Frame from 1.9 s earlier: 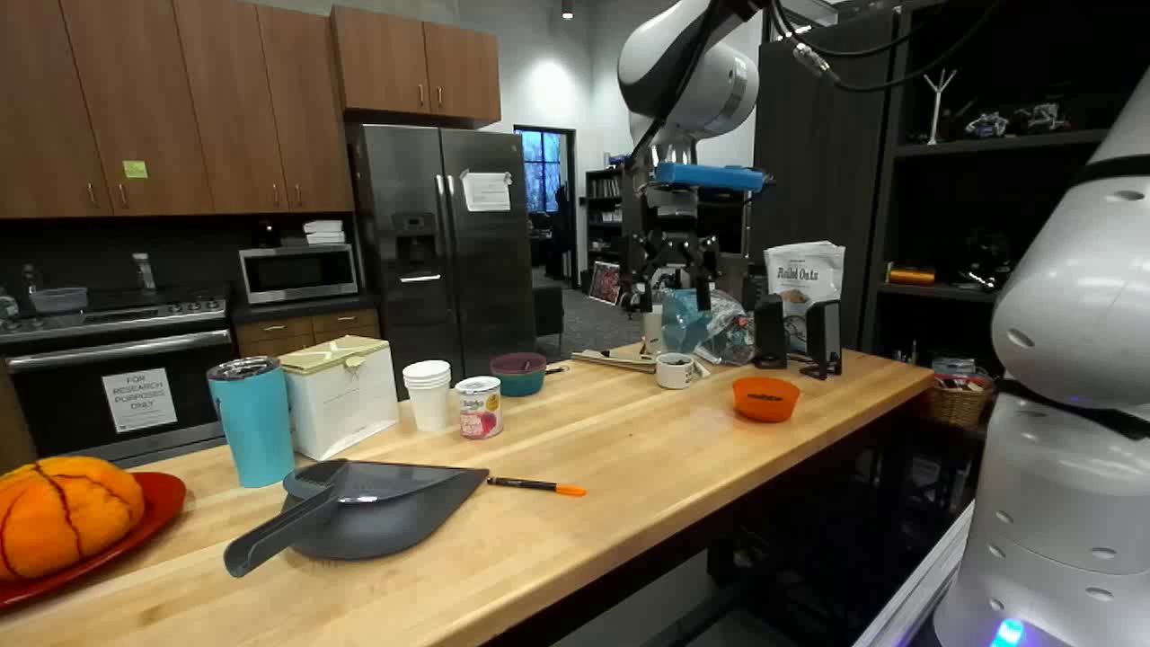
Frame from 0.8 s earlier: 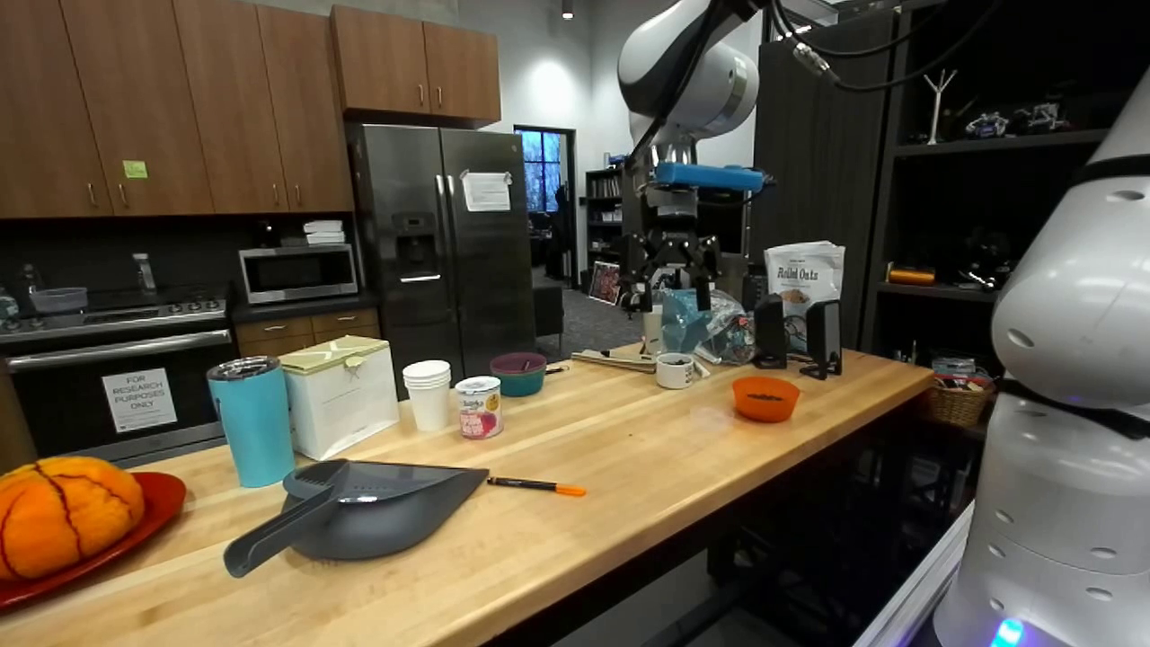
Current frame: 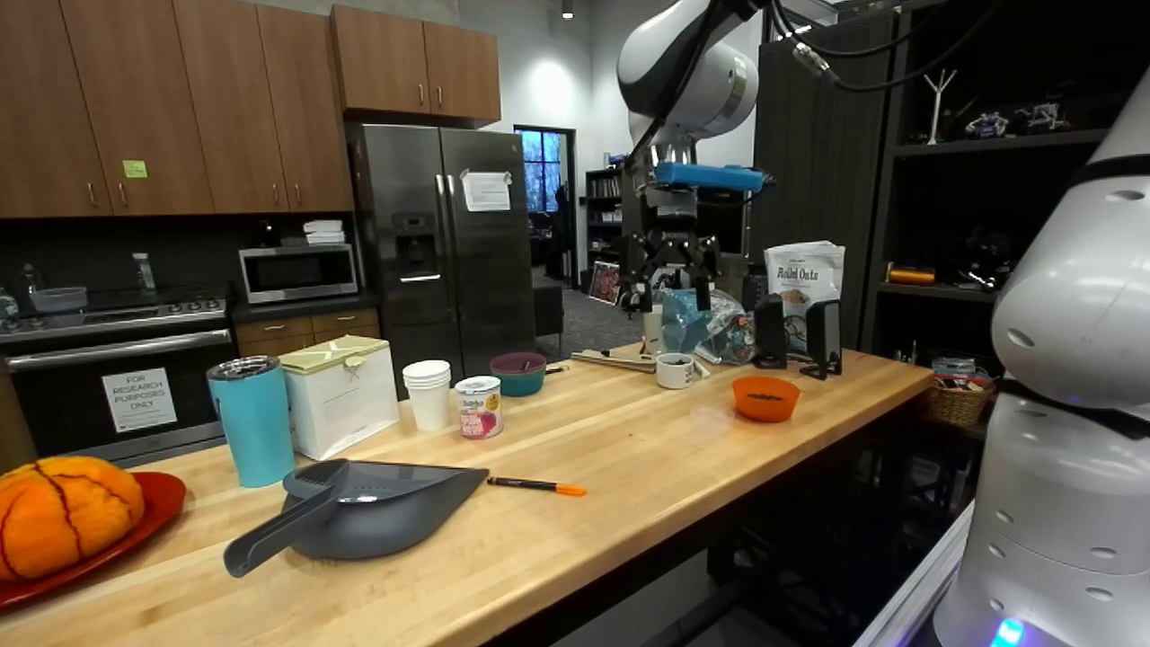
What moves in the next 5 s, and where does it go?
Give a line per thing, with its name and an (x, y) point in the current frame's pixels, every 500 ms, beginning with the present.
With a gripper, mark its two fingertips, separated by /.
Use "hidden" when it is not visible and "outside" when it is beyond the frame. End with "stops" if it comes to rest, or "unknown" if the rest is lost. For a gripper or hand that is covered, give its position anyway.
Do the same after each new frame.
gripper: (702, 314)/(649, 316) (695, 311)/(642, 313) (686, 324)/(636, 325) (685, 323)/(634, 324) (685, 323)/(634, 324) (685, 323)/(635, 324) (696, 329)/(647, 328) (711, 339)/(664, 336) (703, 361)/(657, 356) (703, 382)/(658, 378) (708, 394)/(663, 391)

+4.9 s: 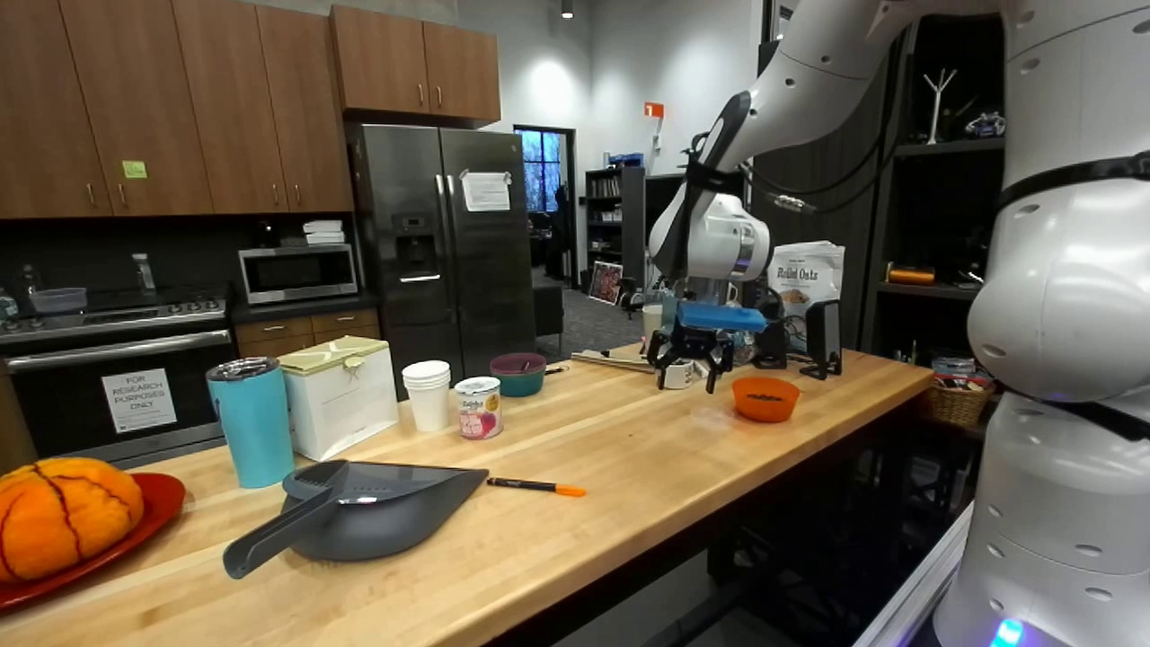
gripper: (707, 393)/(662, 390) (710, 401)/(665, 396) (711, 405)/(666, 399) (719, 406)/(675, 401) (731, 408)/(687, 402) (733, 407)/(689, 404) (737, 407)/(693, 409) (700, 397)/(656, 400) (697, 395)/(651, 397) (700, 398)/(654, 399) (714, 409)/(668, 412)

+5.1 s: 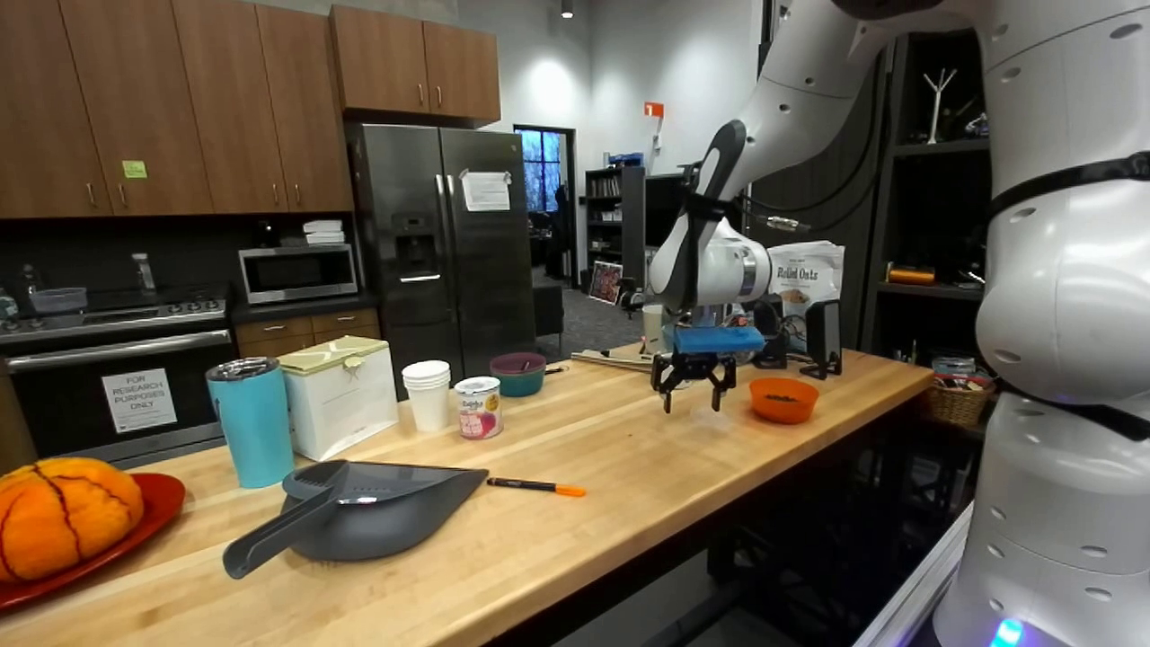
clear plastic lid: (710, 419) (710, 419) (719, 417) (714, 419) (674, 395) (628, 362) (625, 360) (617, 360) (576, 342) (545, 349) (514, 356)
gripper: (714, 410)/(669, 412) (706, 420)/(685, 421) (700, 420)/(699, 420) (695, 422)/(694, 422) (654, 401)/(653, 402) (606, 368)/(605, 368) (607, 369)/(607, 369) (600, 368)/(600, 368) (560, 349)/(559, 349) (523, 354)/(522, 354) (502, 366)/(501, 366)

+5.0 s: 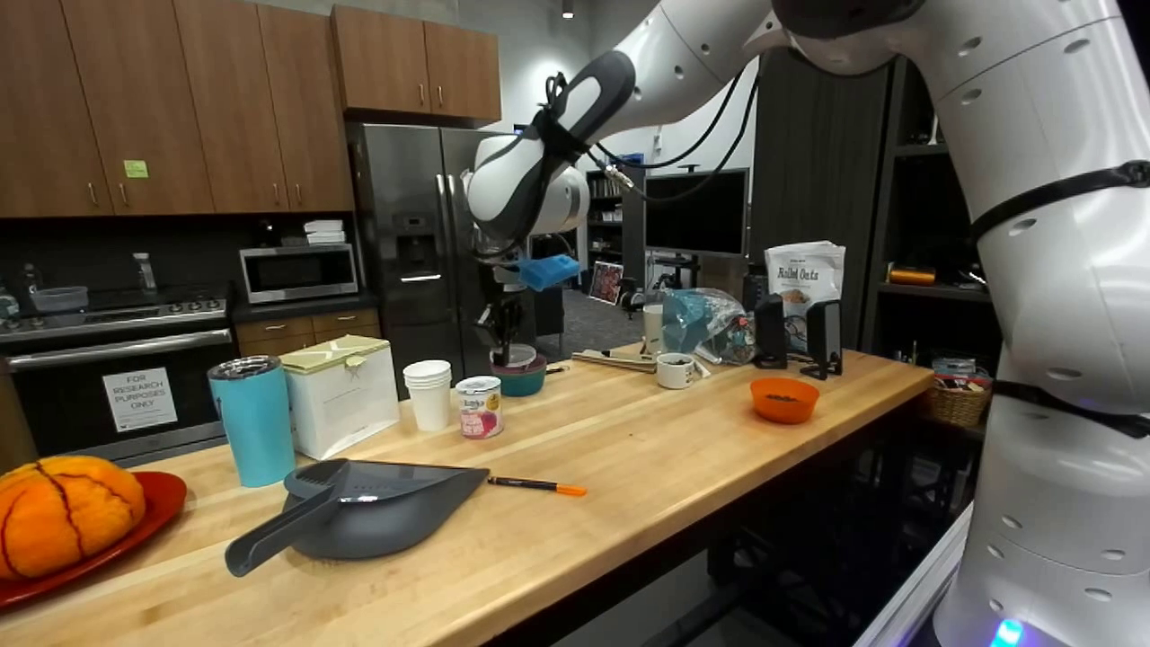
clear plastic lid: (514, 356) (498, 365) (480, 374) (471, 378) (471, 379) stops
gripper: (502, 366)/(501, 366) (488, 374)/(487, 374) (470, 382)/(469, 383) (458, 388)/(457, 388) (459, 388)/(458, 390) (468, 379)/(453, 391) (470, 366)/(445, 385) (469, 362)/(444, 382) (484, 337)/(457, 356) (491, 330)/(459, 345) (501, 342)/(467, 355)

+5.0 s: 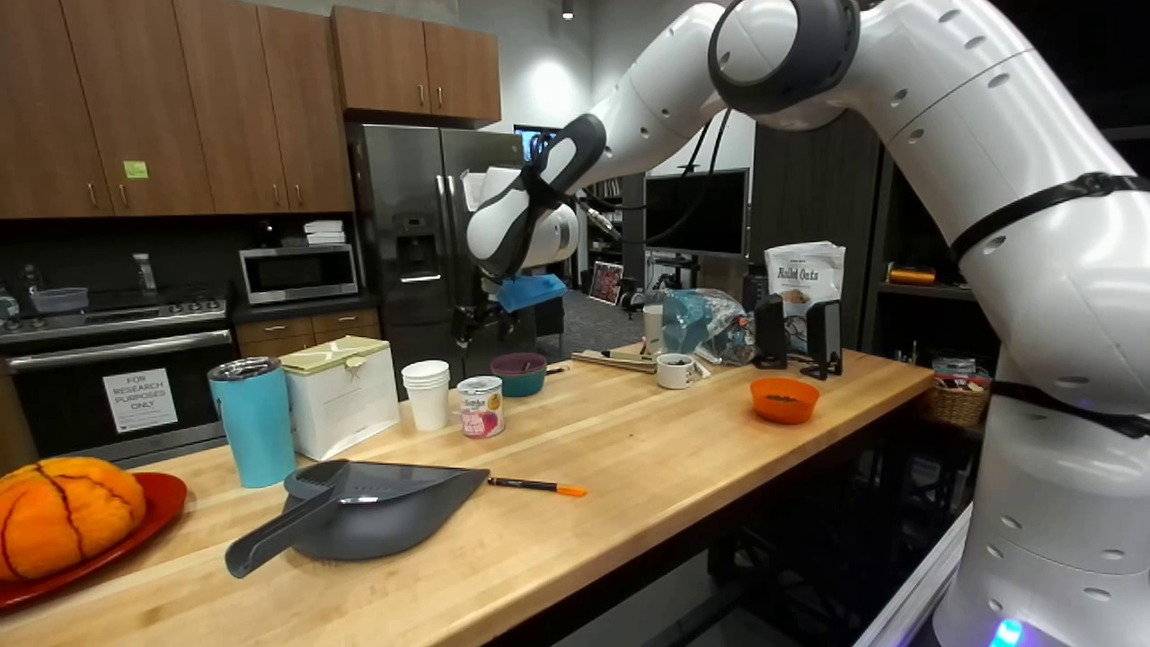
gripper: (501, 342)/(467, 355) (507, 348)/(472, 362) (508, 356)/(474, 371) (505, 355)/(470, 369) (512, 357)/(478, 373) (515, 361)/(482, 378) (518, 361)/(485, 378) (519, 362)/(485, 379) (517, 369)/(483, 389) (519, 372)/(485, 392) (538, 378)/(503, 399)

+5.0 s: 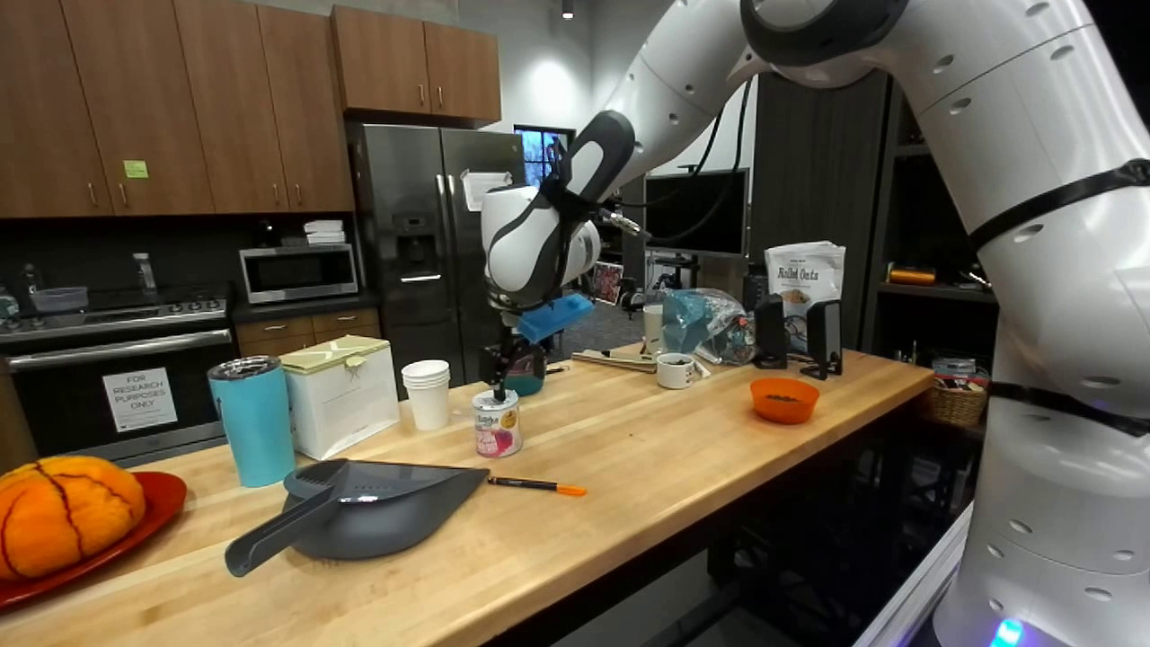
clear plastic lid: (494, 399) (516, 402) (520, 403) stops
white and pink can: (496, 424) (518, 428) (522, 429) stops
gripper: (538, 378)/(503, 399) (560, 380)/(526, 403) (570, 369)/(536, 393) (561, 334)/(526, 356) (531, 327)/(494, 339) (515, 345)/(485, 359) (524, 337)/(499, 349) (523, 340)/(500, 352) (526, 344)/(517, 357) (519, 359)/(519, 371) (497, 370)/(498, 384)

